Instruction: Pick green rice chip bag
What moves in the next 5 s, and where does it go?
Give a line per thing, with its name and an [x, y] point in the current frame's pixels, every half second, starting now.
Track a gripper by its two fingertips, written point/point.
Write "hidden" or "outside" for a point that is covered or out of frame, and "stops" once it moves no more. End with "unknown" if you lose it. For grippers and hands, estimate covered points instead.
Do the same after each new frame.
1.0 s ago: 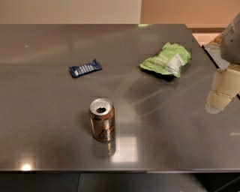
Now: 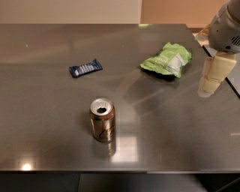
robot gripper: [196, 38]/[203, 96] [188, 36]/[199, 89] [181, 34]/[195, 82] [174, 33]/[191, 76] [168, 34]/[191, 73] [163, 36]/[190, 71] [161, 38]/[189, 71] [159, 40]/[188, 70] [159, 47]/[185, 70] [165, 55]/[178, 67] [169, 57]/[176, 66]

